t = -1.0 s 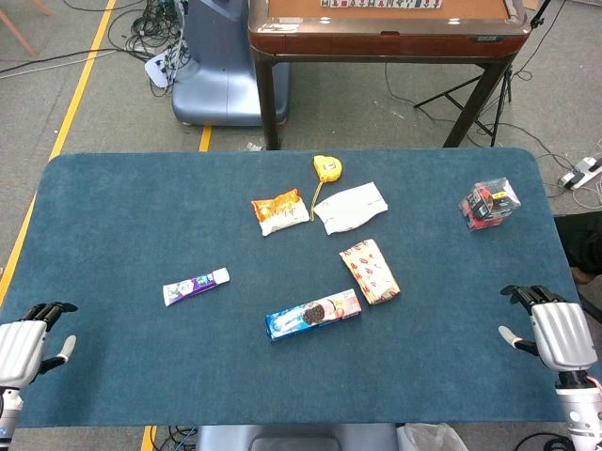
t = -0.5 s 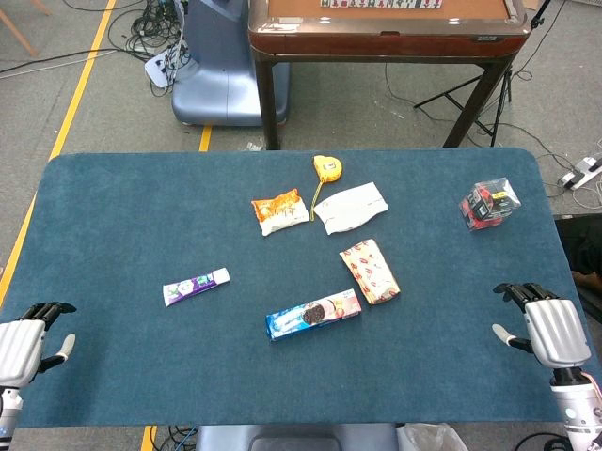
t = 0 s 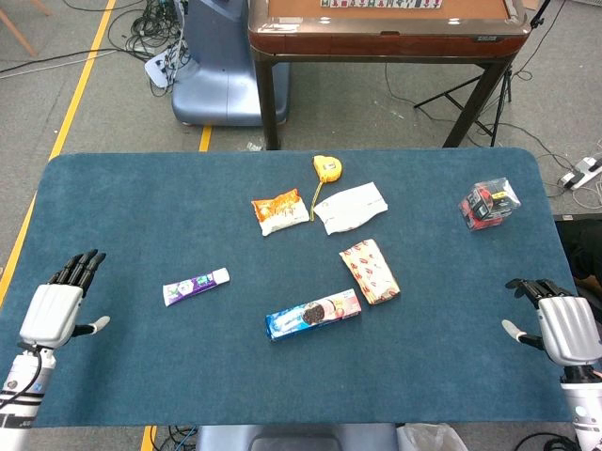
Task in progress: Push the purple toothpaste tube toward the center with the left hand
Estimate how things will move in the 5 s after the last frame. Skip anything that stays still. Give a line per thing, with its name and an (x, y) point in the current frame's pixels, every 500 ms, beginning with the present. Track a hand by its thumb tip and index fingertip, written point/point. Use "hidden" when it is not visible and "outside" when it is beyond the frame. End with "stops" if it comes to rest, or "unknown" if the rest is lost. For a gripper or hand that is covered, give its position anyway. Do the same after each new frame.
purple toothpaste tube: (196, 287) (196, 287) (196, 287) (196, 287) (196, 287) (196, 287) (198, 286) (205, 283) (214, 280) (222, 276) (228, 272)
left robot hand: (108, 319)/(104, 255) (129, 303)/(135, 242) (146, 300)/(163, 245) (156, 303)/(174, 250) (158, 301)/(176, 248) (160, 300)/(179, 247) (166, 298)/(186, 247) (175, 296)/(196, 245) (185, 293)/(206, 243) (195, 291)/(216, 242) (203, 288)/(225, 238)

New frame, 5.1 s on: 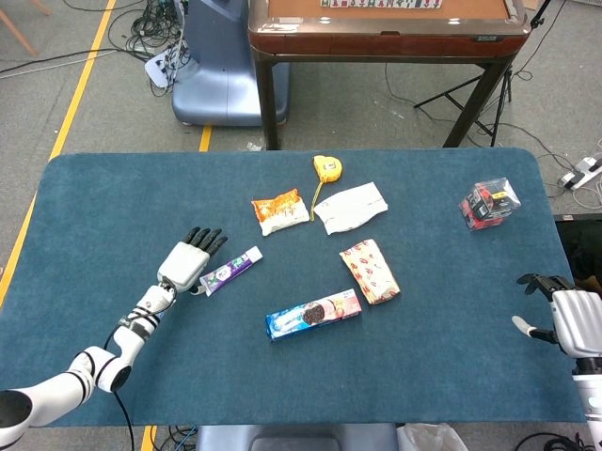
purple toothpaste tube: (229, 272) (235, 268) (245, 265) (254, 261) (261, 259) (266, 256) stops
left robot hand: (205, 288)/(227, 238) (210, 283)/(229, 232) (218, 278)/(238, 229) (229, 276)/(250, 227) (237, 274)/(259, 226) (242, 271)/(264, 222) (244, 267)/(267, 217) (242, 264)/(265, 213) (215, 270)/(234, 216) (153, 297)/(164, 235) (119, 323)/(120, 258)
right robot hand: (514, 318)/(517, 282) (514, 319)/(517, 282) (516, 318)/(521, 282) (518, 318)/(523, 281) (520, 318)/(525, 281) (523, 317)/(529, 281) (527, 317)/(533, 280) (525, 318)/(531, 281) (522, 320)/(527, 283) (516, 320)/(521, 284) (511, 321)/(515, 285)

